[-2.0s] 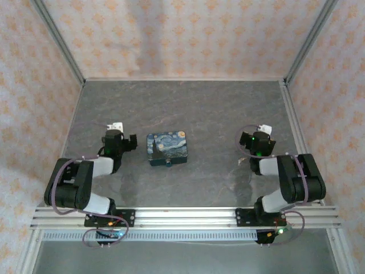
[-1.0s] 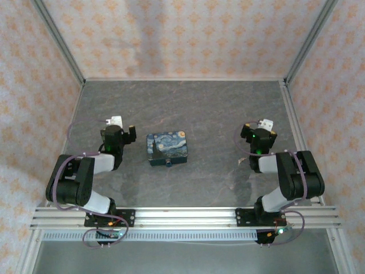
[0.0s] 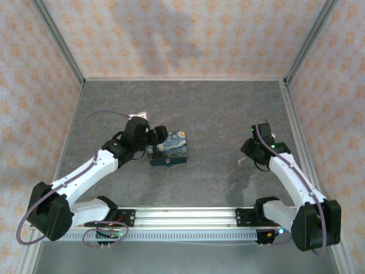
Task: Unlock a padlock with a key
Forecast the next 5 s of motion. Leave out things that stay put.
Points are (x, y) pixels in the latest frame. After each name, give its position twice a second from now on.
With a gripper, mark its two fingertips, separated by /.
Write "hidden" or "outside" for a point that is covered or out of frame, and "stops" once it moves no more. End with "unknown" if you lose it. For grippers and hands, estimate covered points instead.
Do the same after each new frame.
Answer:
small metal keys: (242, 160) hidden hidden hidden hidden (217, 124) (217, 113) (214, 104) (214, 102) (216, 102) (214, 104)
robot's left gripper: (153, 133)/(167, 130) (158, 140)/(173, 139) (156, 144)/(171, 142) (155, 143)/(170, 141) (158, 135)/(173, 133) (177, 123)/(188, 123) (186, 110)/(192, 111) (208, 105)/(211, 105) (212, 101)/(212, 103) (215, 103)/(216, 104) (215, 104)/(215, 104)
robot's right gripper: (244, 149)/(254, 153) (237, 160)/(244, 162) (237, 159)/(241, 160) (239, 157)/(240, 157) (235, 133)/(235, 133) (219, 123)/(219, 123) (219, 113)/(219, 113) (218, 105)/(217, 105) (217, 103)/(217, 103) (217, 104)/(217, 104) (219, 105)/(219, 105)

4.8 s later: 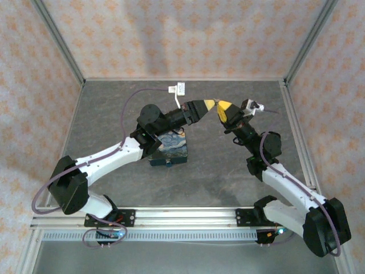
small metal keys: (216, 102) (213, 108) (209, 118) (210, 125) (210, 127) (210, 128) (209, 129) (210, 128) (210, 121) (191, 111) hidden
robot's left gripper: (215, 104)/(216, 104) (212, 108)/(212, 108) (209, 115)/(209, 115) (209, 125)/(209, 125) (210, 126)/(210, 126) (210, 125)/(210, 125) (210, 125)/(210, 125) (205, 119)/(208, 121) (197, 119)/(204, 123) (161, 151)/(178, 154) (157, 161)/(174, 162)
robot's right gripper: (218, 104)/(218, 104) (220, 112)/(218, 113) (220, 123)/(222, 122) (212, 126)/(214, 123) (211, 126)/(211, 124) (209, 129)/(210, 127) (210, 129)/(210, 129) (212, 129)/(212, 129) (213, 125)/(213, 124) (193, 112)/(193, 112) (177, 107)/(177, 107)

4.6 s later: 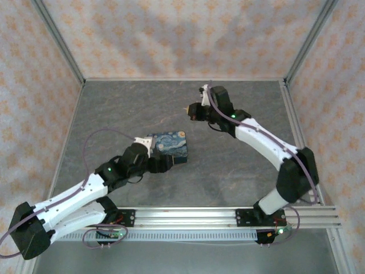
blue Starry Night tin box: (167, 148) (169, 146) (171, 143) (174, 141) (176, 139) (178, 138) (177, 137) (177, 136) (179, 134) (181, 132) (181, 131)
robot's left gripper: (156, 158)/(174, 160) (159, 160)/(176, 161) (172, 158)/(187, 160) (172, 156)/(187, 163) (179, 157)/(189, 163) (181, 153)/(189, 159) (176, 152)/(188, 157) (175, 153)/(189, 160) (183, 149)/(196, 157) (186, 147)/(196, 153) (186, 145)/(193, 148)
robot's right gripper: (187, 110)/(187, 110) (176, 107)/(176, 107) (175, 108)/(175, 108) (174, 110)/(174, 110) stops

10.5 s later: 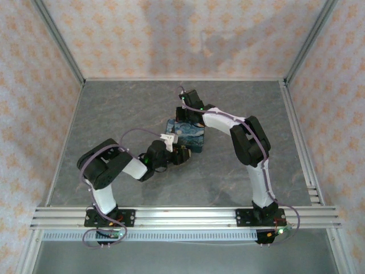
blue Starry Night tin box: (185, 136) (186, 136) (187, 137) (188, 137) (191, 135) (192, 134) (193, 133) (194, 132) (194, 131) (196, 131) (196, 133)
robot's left gripper: (187, 150)/(192, 152) (191, 148)/(196, 149) (191, 149)/(195, 149) (190, 152)/(193, 153) (194, 150)/(199, 152) (196, 150)/(202, 152) (199, 148)/(204, 150) (200, 147)/(204, 148) (201, 145)/(204, 145) (201, 146)/(202, 146) (199, 149)/(200, 149)
robot's right gripper: (176, 115)/(176, 115) (176, 113)/(176, 113) (176, 113)/(176, 113) (177, 115)/(177, 115) (177, 114)/(177, 114) (177, 113)/(177, 113) (177, 113)/(177, 113) (177, 113)/(177, 113) (177, 113)/(177, 113) (180, 113)/(181, 113) (197, 114)/(197, 114)

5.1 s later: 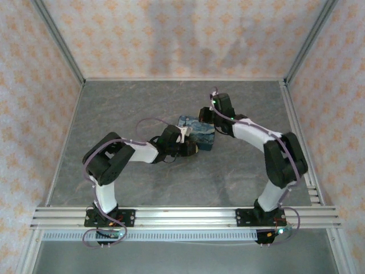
small metal keys: hidden (215, 119) (215, 130) (216, 141) (212, 141) (207, 140) (206, 138) (206, 137) (205, 136) stops
blue Starry Night tin box: (196, 133) (196, 134) (198, 131) (199, 129) (200, 127) (201, 125) stops
small teal padlock: hidden hidden hidden (201, 142) (202, 138) (202, 133) (203, 132) stops
robot's left gripper: (198, 150)/(199, 150) (198, 150)/(199, 150) (201, 146)/(202, 146) (201, 142)/(202, 142) (202, 135)/(203, 135) (203, 131)/(204, 131) (204, 130)/(204, 130) stops
robot's right gripper: (199, 113)/(199, 113) (217, 121)/(217, 121) (219, 143)/(219, 143) (218, 145)/(218, 145) (210, 149)/(210, 149) (207, 143)/(207, 143) (206, 140)/(206, 140) (206, 139)/(206, 139) stops

